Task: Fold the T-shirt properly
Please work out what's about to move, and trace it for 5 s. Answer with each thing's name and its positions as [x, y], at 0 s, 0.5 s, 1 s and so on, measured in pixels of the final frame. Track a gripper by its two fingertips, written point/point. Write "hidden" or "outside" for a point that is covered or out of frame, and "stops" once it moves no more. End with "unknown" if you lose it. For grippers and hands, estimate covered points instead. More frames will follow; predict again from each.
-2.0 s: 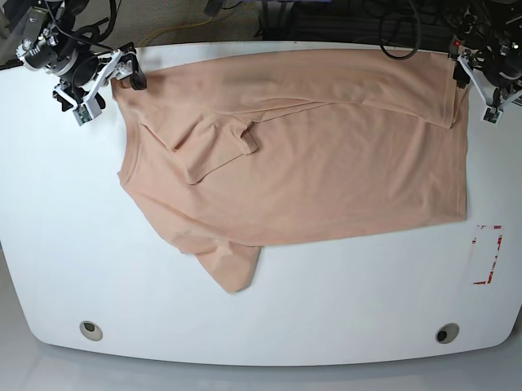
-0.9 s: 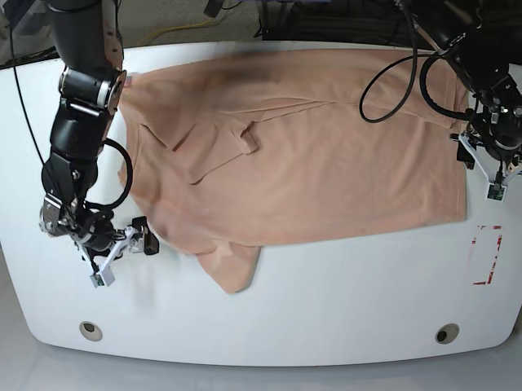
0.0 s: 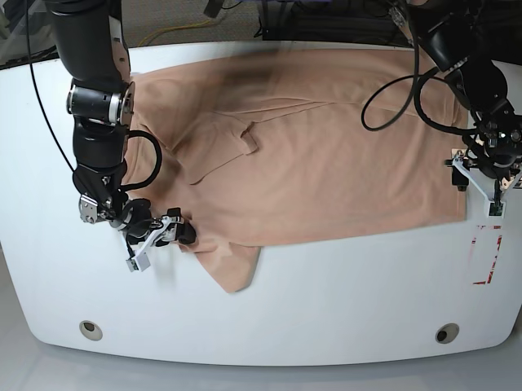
peach T-shirt: [295, 152] [295, 152] [295, 152] [295, 152] [294, 152] [289, 167] [284, 150] [284, 128] stops
robot's left gripper: [496, 196]/[465, 195] [496, 220]/[467, 226] [476, 217]/[450, 223] [456, 224]/[441, 226] [438, 233]/[437, 233] [455, 241]/[454, 241] [462, 205]/[461, 205] [449, 137]/[448, 136] [462, 141]/[435, 127] [459, 151]/[432, 139] [456, 139]/[430, 126]
robot's right gripper: [187, 239]/[166, 239] [178, 233]/[176, 233] [178, 232]/[177, 232] [178, 233]/[177, 233] [171, 247]/[170, 247] [155, 264]/[153, 264] [136, 225]/[134, 226] [135, 171]/[133, 172] [145, 150]/[109, 163] [174, 194]/[141, 202] [212, 200]/[187, 207]

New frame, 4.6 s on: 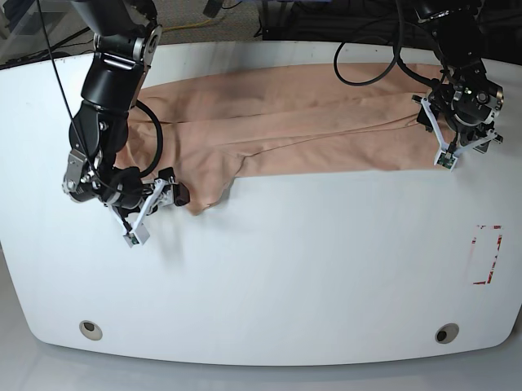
peach T-shirt: [282, 125] [281, 126] [279, 126] [277, 124] [276, 120] [277, 119] [276, 118] [278, 119] [283, 120] [284, 118] [269, 118]
robot's left gripper: [459, 148]/[432, 135] [456, 140]/[429, 127] [447, 131]/[422, 118] [441, 134]/[415, 120] [445, 138]/[420, 123] [445, 141]/[420, 126] [450, 155]/[423, 143] [477, 150]/[441, 143] [464, 125]/[432, 124] [433, 122]/[430, 122] [422, 130]/[419, 129]
robot's right gripper: [182, 197]/[152, 204] [212, 200]/[188, 207] [187, 216]/[186, 217] [150, 189]/[149, 189] [138, 142]/[137, 142] [128, 127]/[122, 128] [143, 129]/[111, 135] [184, 120]/[157, 125] [190, 121]/[163, 128] stops

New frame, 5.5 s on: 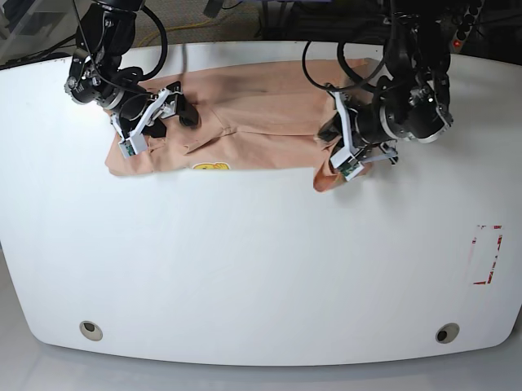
peach T-shirt: [243, 120] [239, 119] [239, 119] [242, 120] [242, 120] [243, 119] [243, 121] [231, 135] [201, 159] [205, 163] [217, 160]
robot's left gripper: [327, 144]/[324, 141] [289, 140]/[283, 134] [248, 152]/[228, 121] [339, 171]/[328, 161] [346, 134]/[339, 126] [343, 119]/[336, 112] [348, 119]/[341, 113] [339, 144]/[332, 139] [279, 156]/[272, 151] [248, 150]/[241, 144] [248, 151]/[242, 145]
robot's right gripper: [192, 121]/[165, 128] [194, 122]/[168, 128] [196, 124]/[169, 130] [199, 125]/[172, 131] [197, 130]/[169, 139] [120, 157]/[100, 152] [155, 150]/[138, 145] [145, 142]/[141, 142] [119, 177]/[114, 178] [175, 197]/[170, 199] [215, 180]/[198, 192]

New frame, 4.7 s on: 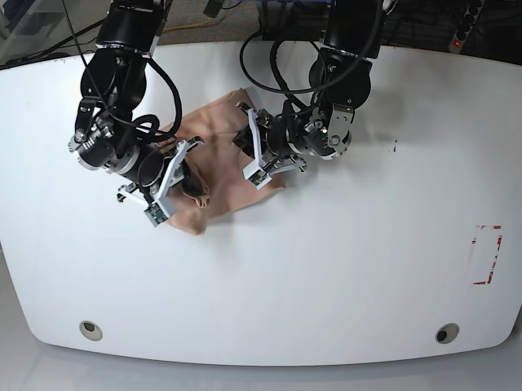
peach T-shirt: [216, 160] [217, 160] [218, 160] [218, 160] [218, 160] [218, 160] [218, 160] [219, 160] [227, 156] [231, 149] [255, 142]
robot's left gripper: [248, 150]/[242, 144] [249, 158]/[242, 152] [286, 188]/[278, 182] [363, 185]/[355, 180] [369, 183]/[361, 178] [351, 181]/[343, 176] [250, 169]/[244, 160] [252, 143]/[247, 135] [273, 141]/[267, 133] [288, 149]/[283, 141] [308, 186]/[303, 178]
robot's right gripper: [197, 193]/[192, 195] [232, 168]/[198, 199] [221, 180]/[184, 204] [202, 170]/[167, 185] [294, 149]/[263, 174] [259, 162]/[225, 187] [192, 184]/[183, 188] [185, 182]/[174, 186] [192, 232]/[181, 235] [194, 209]/[185, 212] [188, 160]/[178, 166]

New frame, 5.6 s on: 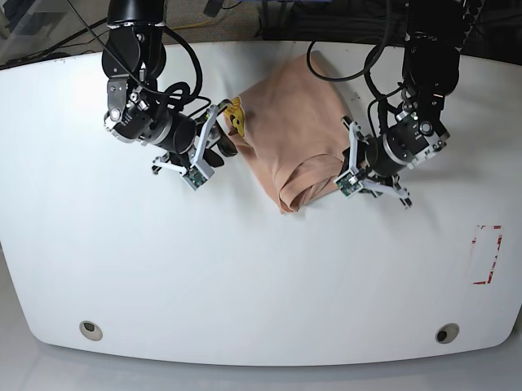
peach T-shirt: [290, 134] [280, 139] [269, 144] [271, 148] [290, 150] [308, 151] [346, 151] [413, 146] [480, 142] [515, 139] [515, 139]
robot's left gripper: [347, 192]/[340, 183] [321, 144]/[315, 136] [332, 140]/[326, 132] [351, 170]/[345, 163] [335, 173]/[327, 166] [349, 186]/[325, 173] [337, 163]/[315, 150] [417, 164]/[396, 157] [518, 150]/[499, 142] outside/[520, 165] [409, 200]/[386, 187]
robot's right gripper: [232, 153]/[222, 161] [274, 143]/[264, 152] [232, 147]/[223, 155] [192, 161]/[181, 168] [205, 129]/[195, 136] [277, 102]/[268, 112] [241, 121]/[231, 129] [240, 122]/[230, 130] [242, 123]/[231, 131] [240, 129]/[230, 137] [207, 179]/[195, 187]

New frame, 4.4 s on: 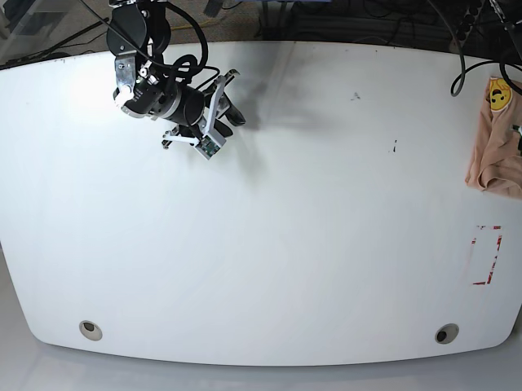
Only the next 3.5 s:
robot's left gripper: outside [440, 207]/[417, 194] [377, 161]/[352, 152] [381, 72]/[354, 64] outside outside outside outside
robot's right gripper: [240, 124]/[230, 133] [215, 171]/[204, 181] [175, 167]/[163, 172] [146, 96]/[135, 98] [150, 4]/[140, 5] outside outside [199, 3]/[190, 3]

